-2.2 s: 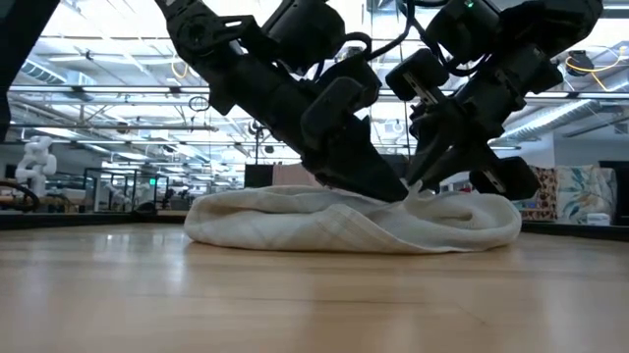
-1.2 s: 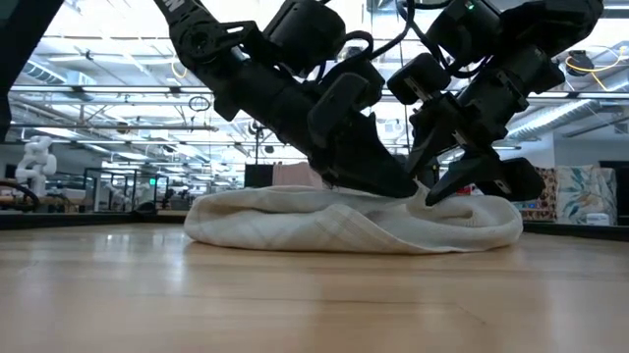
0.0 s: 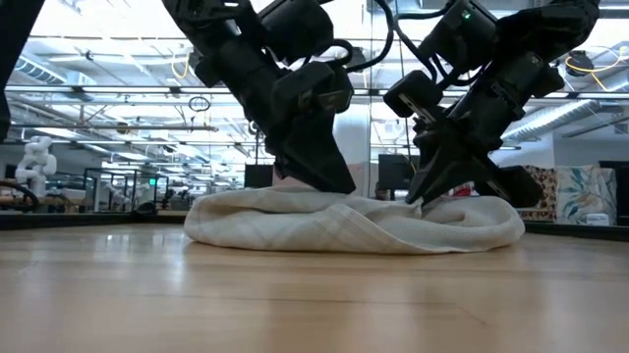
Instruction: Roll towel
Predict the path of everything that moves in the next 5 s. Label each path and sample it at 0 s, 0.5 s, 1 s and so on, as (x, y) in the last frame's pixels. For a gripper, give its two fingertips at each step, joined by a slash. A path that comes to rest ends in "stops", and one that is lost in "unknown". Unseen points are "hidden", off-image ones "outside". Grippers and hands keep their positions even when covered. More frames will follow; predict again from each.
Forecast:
cream plaid towel: (354, 222) (355, 216) (355, 213) (355, 212) (357, 214) (359, 216) (355, 213) (351, 210) (352, 209) (354, 208) (358, 214)
robot's left gripper: (345, 197)/(350, 189) (371, 155)/(381, 140) (371, 167)/(391, 147) (373, 187)/(385, 182) (392, 177)/(393, 176) (394, 181)/(395, 180) (352, 167)/(353, 166) (347, 162)/(349, 160) (348, 161)/(349, 160) (366, 151)/(367, 149) (364, 186)/(365, 185)
robot's right gripper: (409, 205)/(410, 206) (383, 150)/(383, 150) (379, 153)/(379, 153) (378, 155)/(379, 155) (384, 156)/(392, 165) (423, 156)/(449, 178) (414, 149)/(434, 167) (406, 178)/(424, 187) (405, 205)/(408, 207) (406, 170)/(406, 170) (423, 170)/(423, 170)

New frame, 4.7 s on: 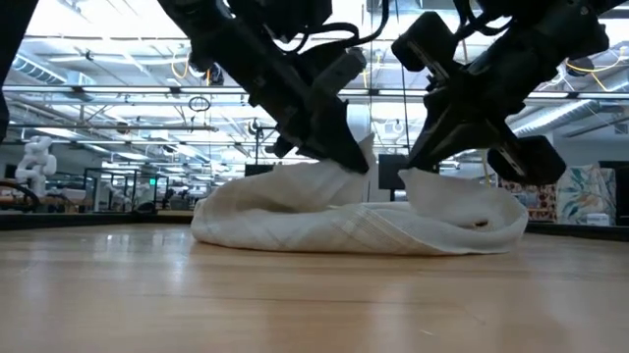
cream plaid towel: (356, 211) (359, 215) (358, 219) (363, 221) (376, 220) stops
robot's left gripper: (364, 169)/(365, 168) (364, 188)/(366, 188) (357, 194)/(359, 193) (382, 208)/(384, 208) (403, 192)/(410, 190) (403, 193)/(415, 188) (402, 199)/(415, 194) (409, 202)/(423, 197) (410, 203)/(424, 198) (409, 204)/(423, 199) (412, 196)/(424, 188)
robot's right gripper: (406, 169)/(407, 170) (428, 169)/(429, 170) (419, 173)/(447, 195) (429, 184)/(445, 196) (414, 171)/(441, 192) (416, 169)/(446, 193) (414, 167)/(444, 191) (414, 183)/(444, 207) (416, 186)/(438, 204) (424, 191)/(445, 208) (437, 222)/(438, 223)

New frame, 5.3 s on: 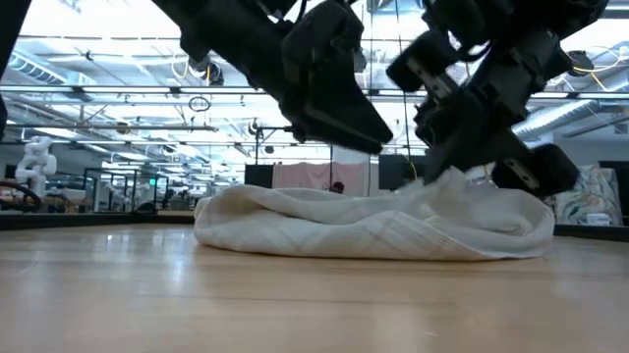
cream plaid towel: (376, 221) (383, 196) (447, 201) (466, 206) (473, 208) (428, 195) (383, 181) (388, 172) (428, 201) (420, 203) (413, 206)
robot's left gripper: (380, 148)/(388, 136) (396, 82)/(393, 66) (336, 118)/(335, 105) (286, 188)/(289, 178) (322, 208)/(322, 204) (300, 226)/(300, 226) (227, 104)/(227, 104) (187, 87)/(191, 85) (233, 83)/(228, 72) outside (391, 62)/(394, 37)
robot's right gripper: (427, 185)/(428, 186) (419, 73)/(419, 73) (538, 42)/(538, 42) (599, 14)/(599, 14) (576, 38)/(576, 38) (531, 64)/(531, 64) (465, 82)/(466, 82) (528, 48)/(528, 49) (571, 36)/(571, 36) (542, 28)/(542, 28) (472, 76)/(472, 76)

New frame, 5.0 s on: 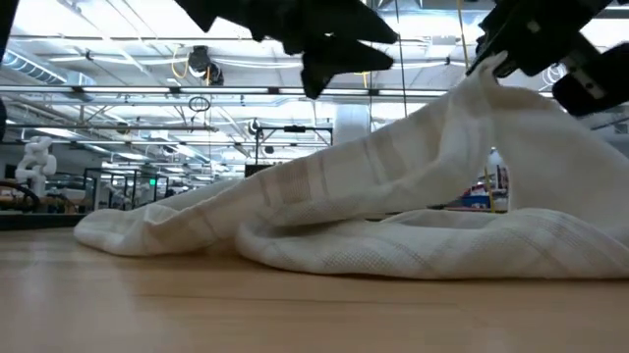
cream plaid towel: (413, 206) (402, 214) (392, 224) (386, 227) (387, 223) (388, 222) (388, 222) (388, 223) (388, 222) (388, 222) (383, 220)
robot's left gripper: (391, 62)/(394, 37) (410, 134)/(417, 120) (411, 190)/(415, 181) (386, 166)/(387, 155) (402, 135)/(402, 123) (419, 140)/(419, 132) (440, 149)/(435, 142) (446, 163)/(445, 161) (437, 150)/(436, 148) (424, 177)/(419, 173) (355, 155)/(355, 154)
robot's right gripper: (472, 76)/(472, 76) (441, 113)/(441, 113) (480, 177)/(480, 178) (475, 194)/(475, 194) (493, 132)/(519, 161) (545, 100)/(575, 136) (511, 125)/(520, 152) (521, 132)/(528, 147) (549, 104)/(558, 123) (550, 97)/(560, 116) (521, 56)/(533, 75)

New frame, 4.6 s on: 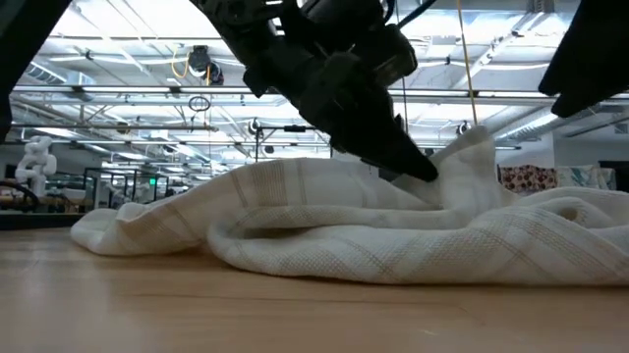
cream plaid towel: (388, 222) (383, 219) (381, 219) (379, 222) (384, 207) (389, 193) (392, 182) (386, 185) (379, 191) (360, 191) (359, 192)
robot's left gripper: (434, 176)/(431, 173) (352, 135)/(352, 135) (323, 162)/(322, 162) (308, 176)/(307, 175) (276, 134)/(275, 134) outside (404, 46)/(402, 46) outside (289, 34)/(287, 33) outside outside
robot's right gripper: (544, 95)/(554, 114) (514, 72)/(526, 90) (439, 111)/(466, 136) (421, 167)/(451, 187) (454, 166)/(456, 168) (498, 27)/(499, 27) (548, 63)/(548, 63) (603, 89)/(604, 92) outside outside/(580, 33) (529, 227)/(533, 253)

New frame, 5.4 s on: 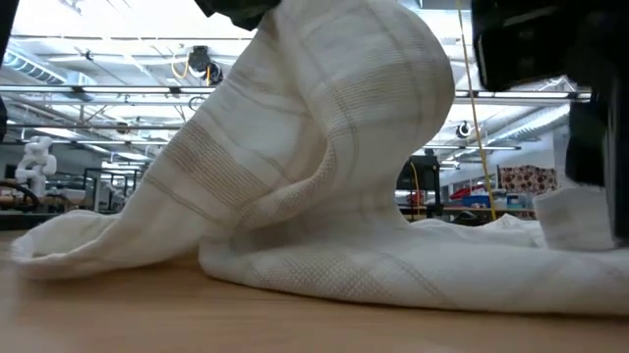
cream plaid towel: (359, 194) (357, 189) (343, 178) (322, 167) (319, 167) (316, 165) (332, 147) (344, 139) (344, 169) (344, 189) (344, 196)
robot's left gripper: (281, 1)/outside outside outside outside outside outside outside outside outside outside outside
robot's right gripper: outside (489, 85)/(490, 90) outside/(446, 41) (461, 113)/(451, 141) (466, 87)/(464, 138) (442, 131)/(442, 168) (378, 173)/(379, 196) outside outside outside outside

